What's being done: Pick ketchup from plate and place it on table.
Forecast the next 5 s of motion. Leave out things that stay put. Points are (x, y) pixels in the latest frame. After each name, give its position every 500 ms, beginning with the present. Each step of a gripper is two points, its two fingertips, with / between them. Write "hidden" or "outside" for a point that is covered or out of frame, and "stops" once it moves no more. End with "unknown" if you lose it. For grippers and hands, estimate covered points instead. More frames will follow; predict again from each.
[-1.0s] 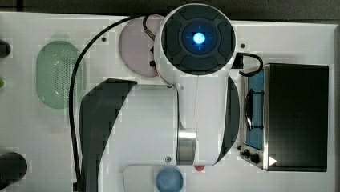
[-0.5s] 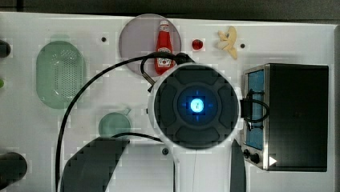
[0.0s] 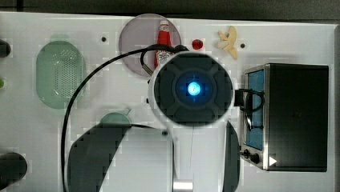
red ketchup bottle: (164, 49) (164, 49) (164, 49) hidden hidden hidden hidden (161, 39) (171, 35) (180, 32) (180, 71)
gripper: (191, 116)/(163, 90) (185, 96)/(162, 77) (184, 85)/(160, 73) (182, 62)/(157, 55) (178, 65)/(156, 61) (174, 64)/(153, 61) (172, 53)/(153, 50) (170, 51)/(155, 49) (172, 54)/(156, 51) (196, 57)/(175, 52) (194, 90)/(176, 84)

